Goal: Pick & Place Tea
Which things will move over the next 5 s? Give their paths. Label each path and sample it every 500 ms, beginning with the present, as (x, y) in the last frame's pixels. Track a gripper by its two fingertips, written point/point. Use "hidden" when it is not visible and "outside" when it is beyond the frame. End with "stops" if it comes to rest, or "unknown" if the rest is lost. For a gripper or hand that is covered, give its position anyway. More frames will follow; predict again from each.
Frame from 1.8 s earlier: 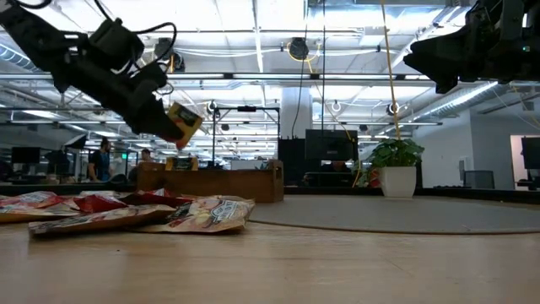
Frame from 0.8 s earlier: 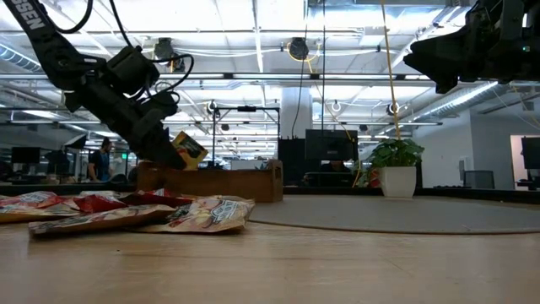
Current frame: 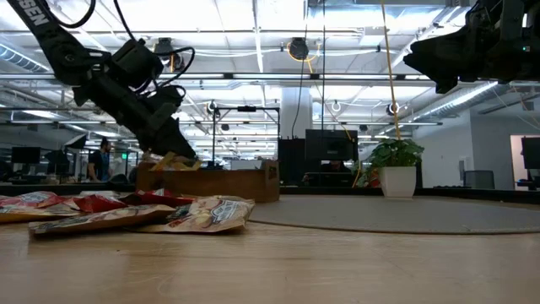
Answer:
yellow tea packet with dark label: (171, 168) (175, 171) (175, 171) (175, 172) (175, 172) (175, 173) (175, 175) (175, 177) (177, 178) (181, 178) (183, 177)
robot's left gripper: (192, 159)/(198, 155) (202, 138)/(209, 135) (179, 144)/(179, 144) (172, 174)/(172, 174) (177, 166)/(177, 166) (170, 168)/(170, 168) (171, 170)/(171, 170) (165, 193)/(165, 193) (170, 188)/(170, 188) (177, 188)/(177, 188) (181, 183)/(182, 184)

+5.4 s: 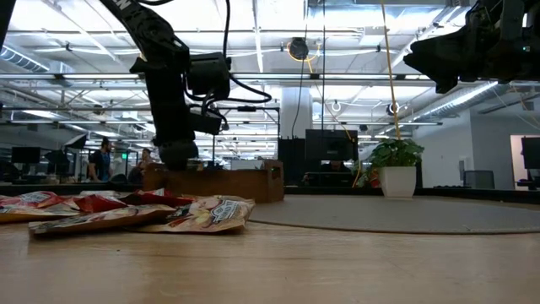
yellow-orange tea packet: (30, 213) (30, 213) (30, 213) (30, 213) (30, 213) (35, 213) (42, 210) (42, 207) stops
robot's left gripper: (184, 182)/(185, 183) (188, 144)/(190, 144) (102, 156)/(113, 142) (34, 184)/(51, 173) outside/(9, 212) outside (45, 225)/(55, 226) (49, 186)/(64, 191) (47, 176)/(64, 186) (54, 215)/(73, 222) (43, 220)/(58, 226)

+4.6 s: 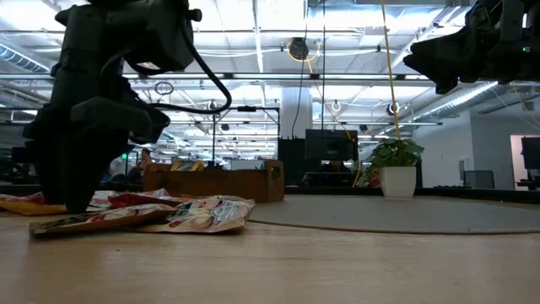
yellow-orange tea packet: (44, 206) (46, 204) (88, 173) (167, 122) (185, 133) (184, 154) (180, 164) stops
robot's left gripper: (51, 217)/(70, 225) (45, 221)/(57, 225) (91, 172)/(91, 172) (168, 126)/(169, 126) (194, 131)/(195, 132) (194, 147)/(195, 148) (185, 159)/(186, 159) (190, 161)/(192, 162) (183, 161)/(199, 163) (211, 125)/(232, 130) (222, 62)/(235, 59)

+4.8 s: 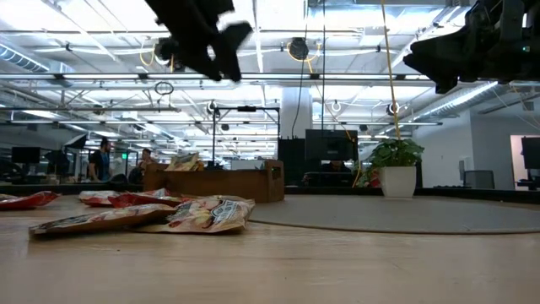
red tea packet: (24, 201) (24, 201) (24, 201) (24, 201) (24, 201) (28, 201) (37, 202) (40, 202) (40, 202) (54, 201) (68, 201)
robot's left gripper: (224, 79)/(242, 79) (207, 66)/(216, 58) (182, 108)/(189, 94) (145, 167)/(149, 155) (105, 187)/(112, 181) (34, 199)/(63, 190) (80, 178)/(101, 151) outside/(2, 180) outside/(29, 191) (16, 213)/(57, 203) (93, 197)/(116, 190)

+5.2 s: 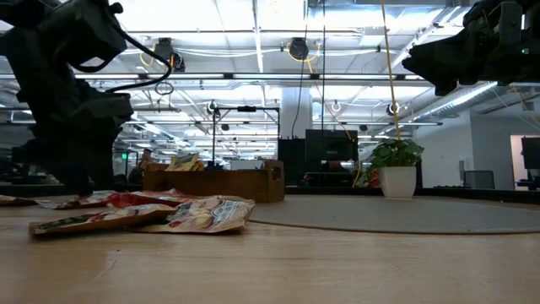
red tea packet: (74, 201) (88, 202) (93, 202) (117, 186) (157, 160) (197, 134) (212, 134) (220, 143) (222, 155) (224, 165) hidden
robot's left gripper: (93, 198)/(113, 191) (81, 215)/(102, 210) (84, 218)/(103, 215) (93, 206)/(94, 206) (165, 126)/(165, 126) (200, 107)/(200, 107) (213, 120)/(213, 120) (215, 133)/(215, 133) (220, 149)/(220, 149) (218, 155)/(218, 155) (216, 156)/(217, 157)

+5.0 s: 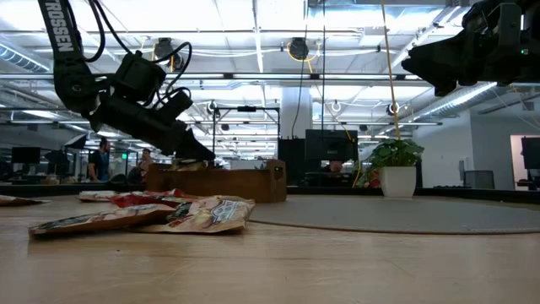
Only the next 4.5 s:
robot's left gripper: (216, 156)/(217, 157) (223, 140)/(226, 140) (227, 140)/(227, 140) (222, 176)/(222, 176) (213, 185)/(213, 185) (215, 192)/(215, 192) (218, 189)/(218, 190) (224, 176)/(224, 177) (225, 177)/(225, 179) (224, 158)/(224, 161)

